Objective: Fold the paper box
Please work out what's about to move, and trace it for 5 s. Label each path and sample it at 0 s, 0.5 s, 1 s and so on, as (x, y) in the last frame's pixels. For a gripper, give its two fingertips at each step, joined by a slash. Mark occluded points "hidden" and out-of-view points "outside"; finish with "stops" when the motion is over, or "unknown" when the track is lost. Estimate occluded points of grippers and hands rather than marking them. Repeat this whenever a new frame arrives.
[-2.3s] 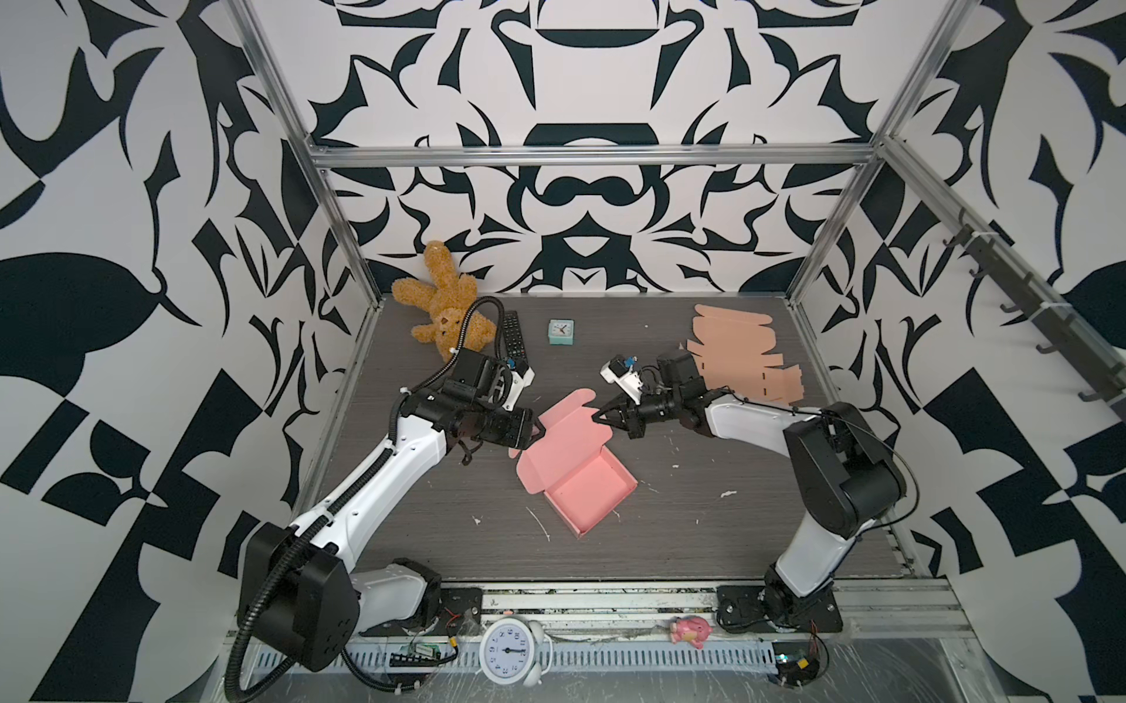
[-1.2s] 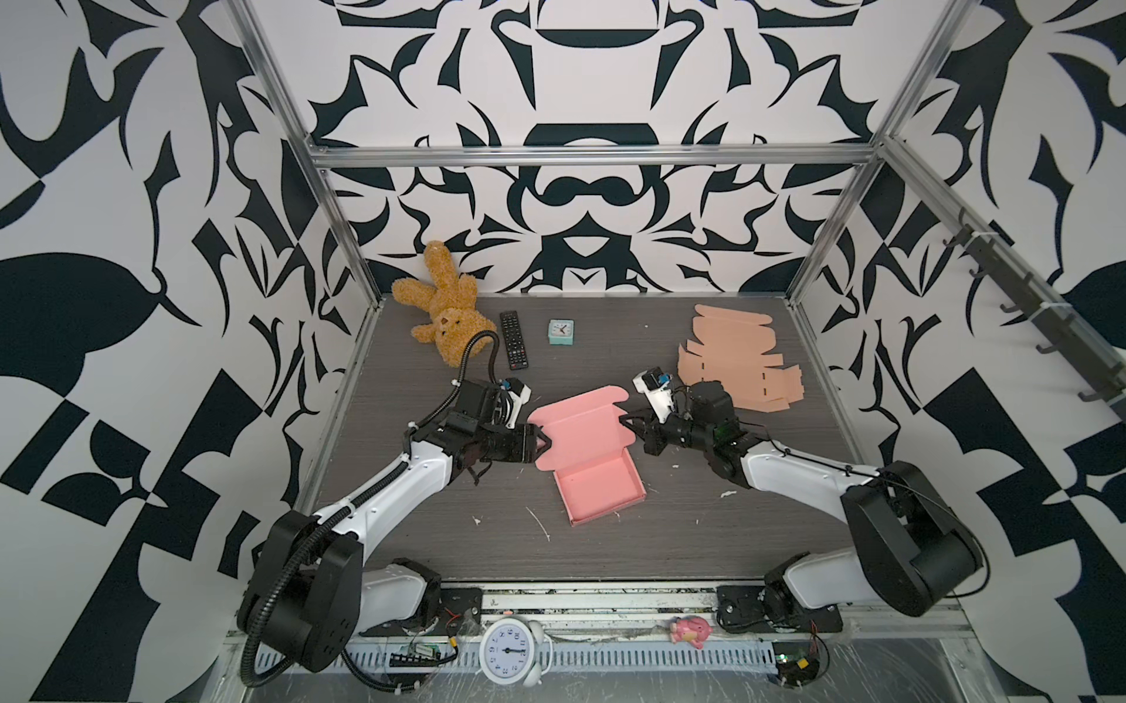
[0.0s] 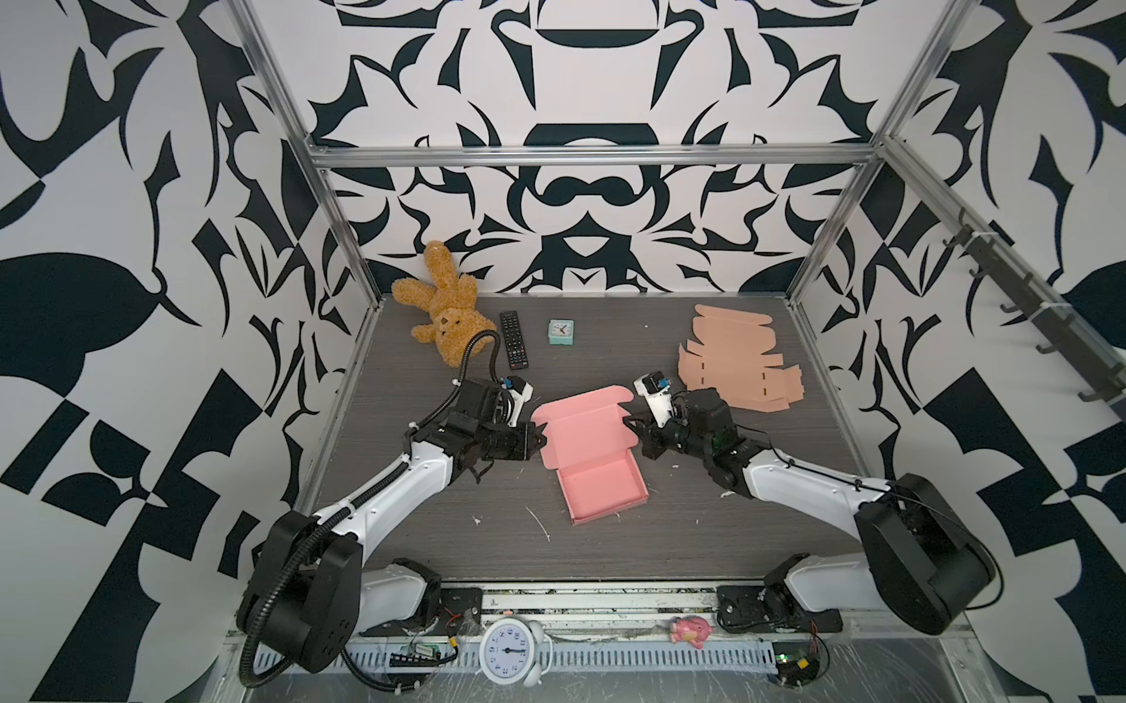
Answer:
pink paper box: (589, 452) (581, 445) (579, 436) (581, 431) (584, 427) (589, 425) (596, 427) (603, 437) (607, 443) stops
robot's left gripper: (543, 441)/(545, 441) (539, 427)/(540, 427) (539, 420)/(541, 420) (542, 415)/(543, 415) (550, 406)/(552, 407) (555, 412)/(556, 413) (560, 416)/(562, 417) (565, 424)/(567, 425) (570, 431)/(572, 431) (573, 437)/(575, 438) (573, 457)/(580, 461)
robot's right gripper: (624, 420)/(624, 420) (621, 421)/(623, 420) (619, 421)/(622, 419) (615, 419)/(620, 417) (615, 418)/(620, 416) (619, 424)/(624, 422) (623, 430)/(628, 428) (626, 439)/(634, 435) (632, 444)/(640, 440) (635, 448)/(644, 444) (638, 455)/(647, 452)

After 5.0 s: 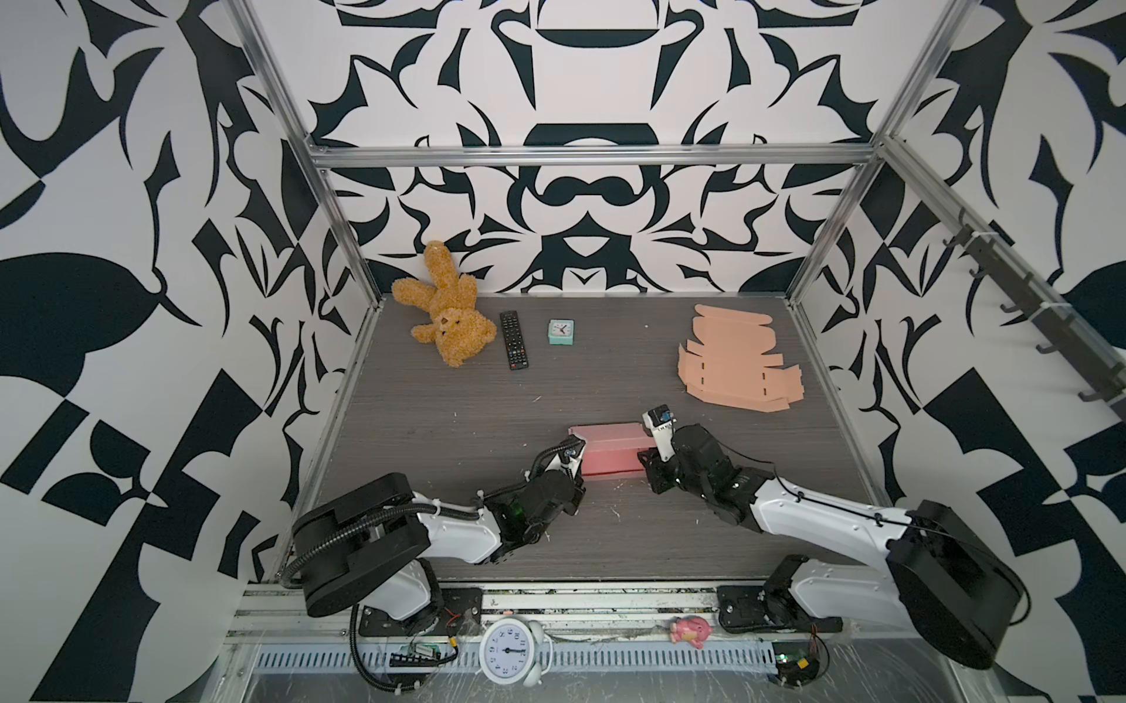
robot's left gripper: (572, 457)/(580, 462) (557, 468)/(582, 482) (546, 477)/(582, 496) (538, 464)/(579, 478) (540, 432)/(580, 442) (534, 420)/(571, 420) (544, 420)/(580, 416) (548, 425)/(582, 420) (550, 440)/(581, 435) (553, 447)/(581, 442) (554, 452)/(581, 448)
robot's right gripper: (638, 455)/(647, 452) (640, 462)/(656, 456) (649, 463)/(669, 456) (649, 450)/(671, 445) (639, 441)/(664, 434) (647, 417)/(675, 412) (639, 415)/(665, 413) (634, 418)/(658, 416) (633, 430)/(655, 430) (633, 435)/(654, 435) (632, 442)/(653, 442)

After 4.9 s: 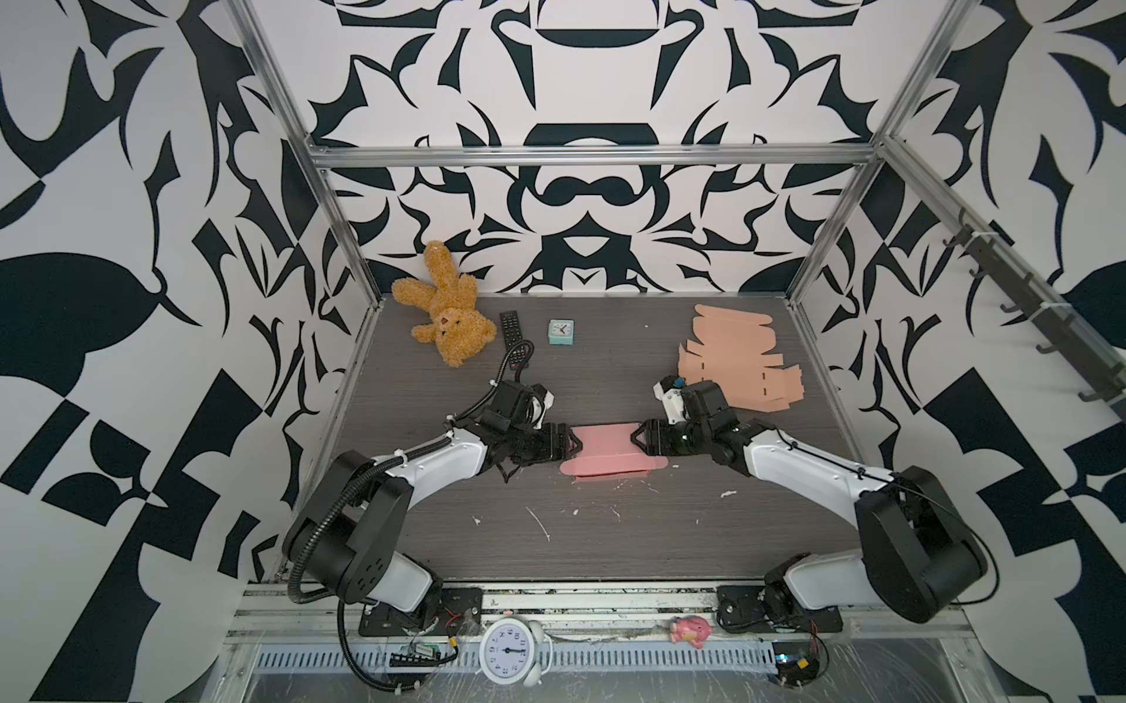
robot's left gripper: (553, 452)/(581, 447) (555, 455)/(582, 450) (556, 460)/(579, 455) (557, 459)/(579, 455) (558, 461)/(580, 458) (556, 461)/(582, 457) (556, 462)/(586, 464) (561, 480)/(588, 484) (563, 483)/(590, 486) (568, 485)/(594, 488) (574, 488)/(600, 491)
robot's right gripper: (632, 438)/(653, 438) (631, 446)/(652, 446) (629, 450)/(650, 450) (629, 455)/(650, 454) (629, 457)/(649, 456) (630, 459)/(655, 458) (630, 464)/(660, 459) (630, 475)/(658, 471) (630, 484)/(658, 480) stops

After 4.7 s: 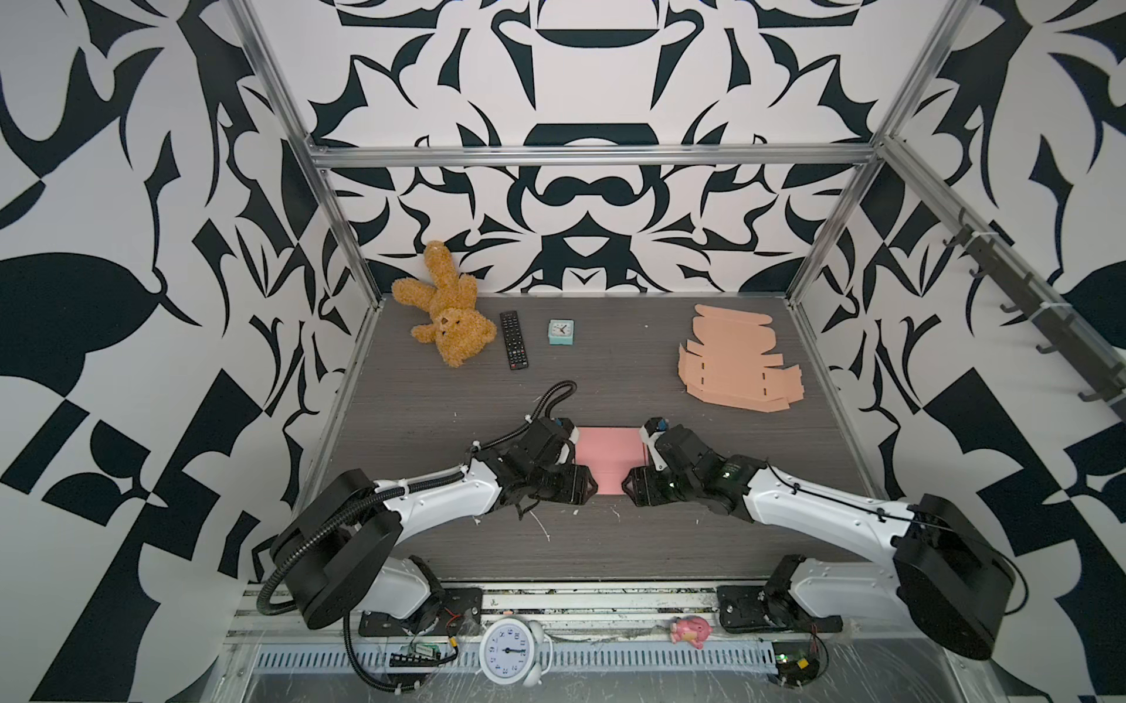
robot's left gripper: (570, 486)/(596, 489) (574, 489)/(600, 492) (575, 489)/(601, 491) (577, 489)/(599, 491) (576, 488)/(596, 490) (576, 487)/(594, 489) (569, 490)/(592, 492) (557, 450)/(580, 451) (581, 413)/(602, 413) (585, 420)/(606, 420) (585, 440)/(604, 441)

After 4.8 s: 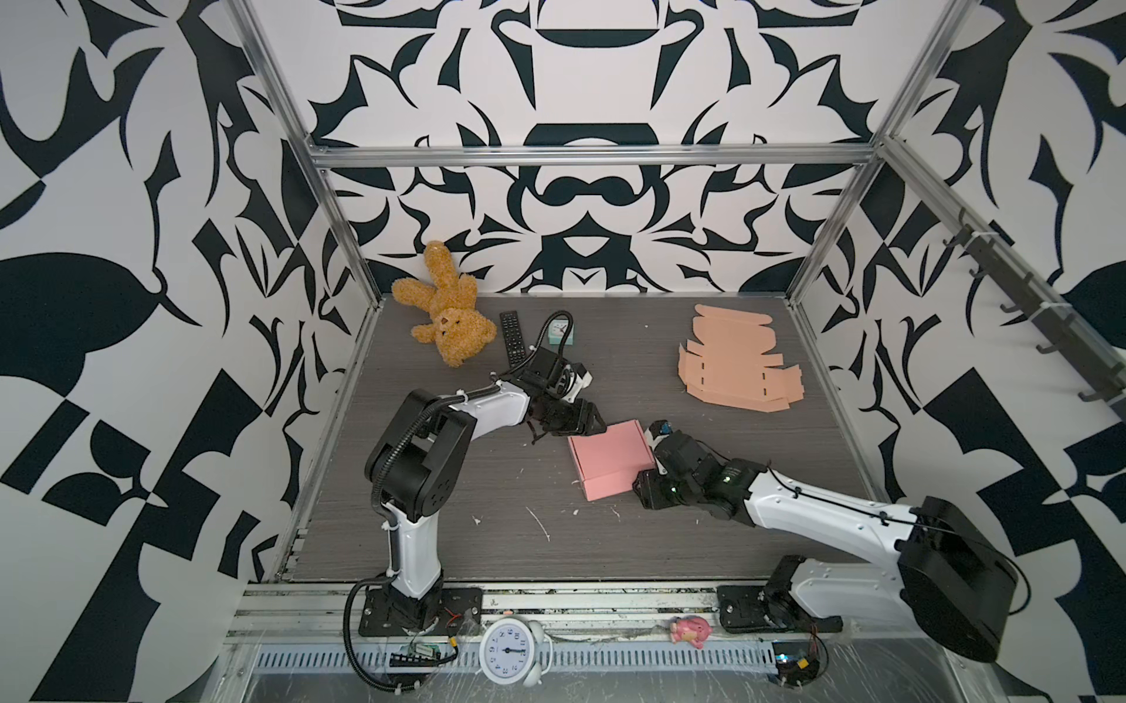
robot's left gripper: (586, 430)/(606, 430) (584, 451)/(603, 452) (581, 463)/(600, 464) (579, 470)/(597, 472) (575, 477)/(593, 478) (572, 483)/(591, 483) (567, 487)/(590, 488) (575, 496)/(598, 497) (579, 501)/(601, 501) stops
robot's right gripper: (634, 487)/(658, 483) (633, 487)/(656, 482) (634, 488)/(657, 483) (633, 487)/(656, 483) (628, 484)/(650, 480) (628, 487)/(648, 484) (639, 487)/(651, 486) (637, 495)/(644, 494) (634, 498)/(640, 497) stops

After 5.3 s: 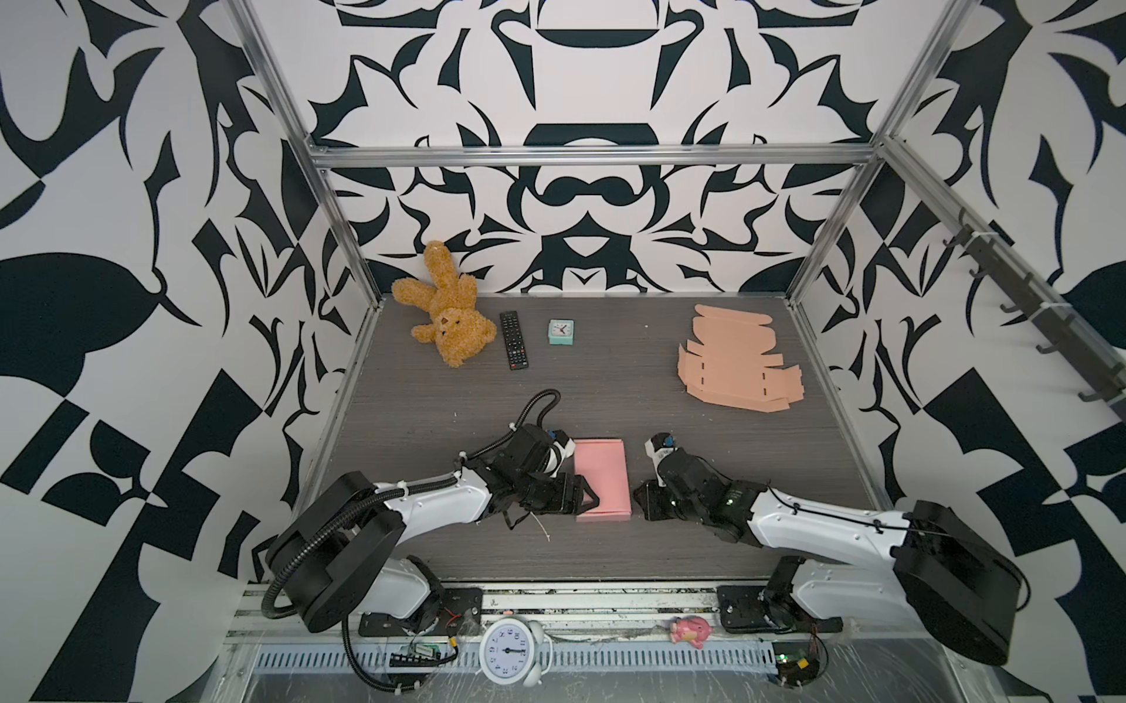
robot's left gripper: (570, 502)/(597, 502) (567, 464)/(591, 461) (573, 462)/(595, 458) (575, 461)/(596, 457) (575, 459)/(598, 453) (561, 475)/(590, 469) (566, 500)/(595, 498) (570, 506)/(598, 505) (572, 507)/(599, 506) (571, 507)/(599, 505) (554, 491)/(583, 488)
robot's right gripper: (635, 494)/(642, 493) (641, 469)/(645, 469) (627, 456)/(630, 456) (623, 452)/(624, 452) (625, 455)/(627, 455) (637, 469)/(640, 469) (639, 497)/(641, 497) (631, 508)/(633, 508) (626, 511)/(628, 511) (625, 511)/(627, 510) (612, 519)/(616, 518)

